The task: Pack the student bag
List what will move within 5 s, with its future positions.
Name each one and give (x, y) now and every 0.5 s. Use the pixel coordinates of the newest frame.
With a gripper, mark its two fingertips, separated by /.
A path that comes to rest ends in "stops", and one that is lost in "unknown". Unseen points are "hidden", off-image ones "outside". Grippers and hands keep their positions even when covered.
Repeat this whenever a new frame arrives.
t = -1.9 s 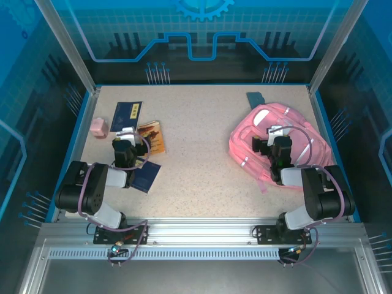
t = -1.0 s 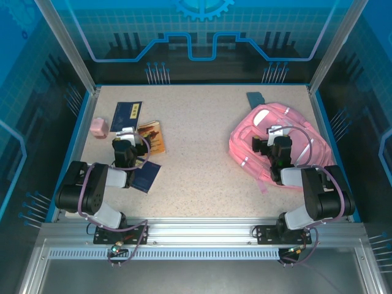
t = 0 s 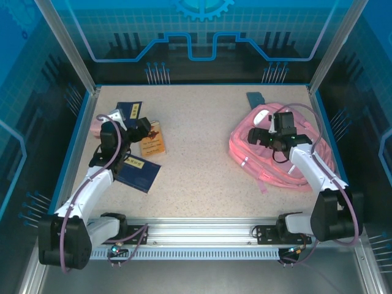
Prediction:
pink backpack: (281, 146) (262, 149) (243, 153) (239, 153) (235, 153) (210, 145) (206, 143) (204, 139) stops
robot's left gripper: (126, 127)/(145, 120) (141, 136)/(158, 129) (156, 141)/(174, 135) (162, 144)/(179, 138) (183, 144)/(193, 140) (189, 145)/(198, 141) (187, 147)/(195, 145) (185, 139)/(192, 139) (182, 132)/(196, 134) (203, 147)/(216, 153) (208, 146)/(218, 150)
robot's right gripper: (252, 136)/(273, 140) (253, 153)/(271, 161) (210, 151)/(227, 157) (233, 136)/(252, 143) (248, 152)/(267, 160) (214, 148)/(231, 155) (235, 139)/(251, 145) (238, 143)/(246, 146) (238, 138)/(254, 144) (248, 144)/(267, 150) (250, 148)/(268, 155)

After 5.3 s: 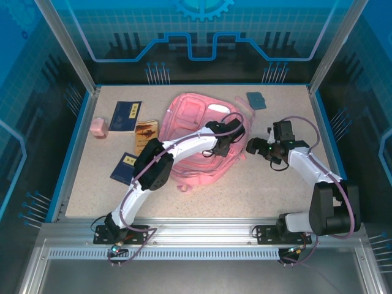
pink backpack: (203, 139) (205, 132) (202, 133) (201, 134) (201, 134) (202, 134) (201, 135) (201, 135) (200, 134) (205, 132) (209, 130)
robot's left gripper: (213, 147)/(215, 148) (207, 128)/(207, 129) (205, 130)/(206, 130) (204, 128)/(205, 128) (202, 126)/(203, 127) (203, 127)/(203, 127) (203, 127)/(204, 127) (202, 127)/(203, 127) (202, 126)/(203, 126) (210, 124)/(211, 124) (195, 125)/(208, 131)
robot's right gripper: (250, 148)/(266, 155) (244, 148)/(254, 149) (234, 141)/(240, 141) (232, 138)/(240, 138) (231, 141)/(236, 141) (233, 145)/(236, 145) (232, 146)/(236, 146) (231, 149)/(234, 148) (227, 156)/(228, 156) (215, 166)/(216, 166) (232, 153)/(232, 153)

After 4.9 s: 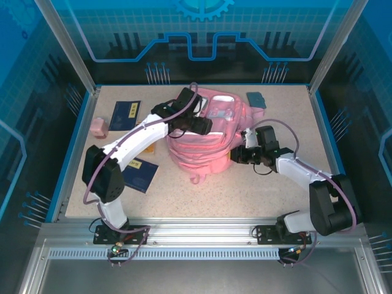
robot's left gripper: (194, 123)/(208, 127) (204, 137)/(211, 145) (206, 138)/(213, 148) (208, 140)/(213, 147) (214, 141)/(215, 142) (208, 133)/(216, 138) (197, 144)/(208, 146) (207, 159)/(216, 160) (209, 164)/(217, 165) (211, 162)/(216, 163) (214, 160)/(214, 160)
robot's right gripper: (229, 155)/(230, 155) (235, 152)/(236, 152) (235, 152)/(236, 152) (235, 152)/(236, 152) (220, 166)/(221, 166) (230, 152)/(240, 156) (231, 148)/(239, 155) (233, 148)/(234, 148) (230, 142)/(230, 142) stops

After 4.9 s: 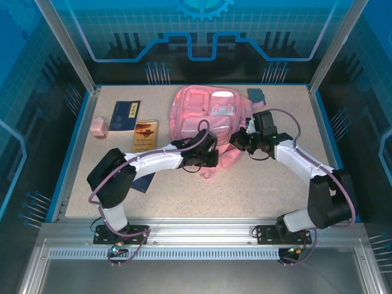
pink backpack: (210, 127) (215, 128) (219, 130) (221, 131) (221, 132) (221, 132) (223, 131) (224, 129) (223, 128) stops
robot's left gripper: (214, 161)/(215, 161) (200, 163)/(200, 163) (209, 164)/(210, 164) (217, 167)/(217, 167) (217, 167)/(217, 167) (211, 167)/(212, 167) (190, 155)/(190, 155) (186, 142)/(186, 142) (178, 132)/(182, 134) (148, 138)/(169, 135) (140, 171)/(159, 163)
robot's right gripper: (229, 141)/(229, 141) (240, 144)/(240, 144) (240, 144)/(248, 150) (234, 157)/(241, 164) (238, 160)/(245, 166) (244, 158)/(245, 158) (249, 154)/(249, 154) (252, 150)/(252, 150) (244, 145)/(244, 145) (224, 141)/(237, 146) (215, 140)/(232, 143)

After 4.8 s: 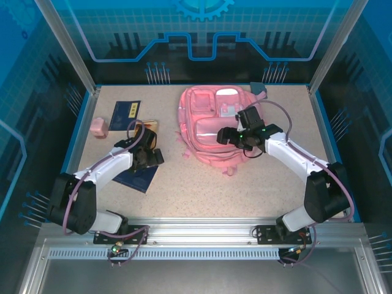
navy book with yellow label: (135, 173) (146, 174) (158, 174) (162, 175) (164, 175) (168, 178) (172, 181) (175, 178) (179, 175) (178, 173) (175, 167)
robot's left gripper: (136, 167)/(157, 160) (152, 172)/(169, 166) (169, 170)/(188, 165) (133, 169)/(151, 158) (133, 180)/(148, 168) (145, 190)/(155, 180) (154, 188)/(161, 181) (156, 187)/(163, 180) (166, 172)/(171, 166) (168, 177)/(173, 170) (166, 170)/(167, 169)
robot's right gripper: (220, 139)/(237, 143) (213, 141)/(230, 143) (211, 142)/(227, 143) (172, 159)/(183, 154) (173, 168)/(183, 161) (183, 180)/(192, 176) (181, 181)/(188, 179) (183, 180)/(188, 178) (185, 178)/(191, 177) (185, 178)/(191, 177) (183, 173)/(194, 171)

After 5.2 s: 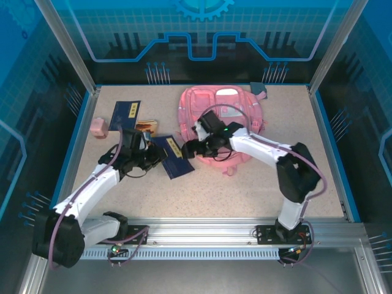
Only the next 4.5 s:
navy book with yellow label: (172, 157) (175, 121) (180, 108) (194, 114) (231, 119) (258, 126) (262, 130) (263, 132) (267, 135) (274, 137)
robot's left gripper: (165, 157)/(166, 156) (168, 124)/(169, 123) (173, 111)/(174, 110) (175, 116)/(177, 111) (181, 137)/(197, 132) (210, 133)/(224, 143) (211, 139)/(219, 151) (210, 136)/(217, 148) (213, 137)/(214, 139) (209, 119)/(210, 119)
robot's right gripper: (184, 156)/(199, 156) (191, 132)/(203, 141) (193, 117)/(197, 129) (196, 120)/(196, 121) (240, 122)/(241, 123) (266, 131)/(267, 132) (266, 137)/(267, 138) (266, 137)/(267, 138) (269, 140)/(270, 141) (277, 140)/(279, 141)

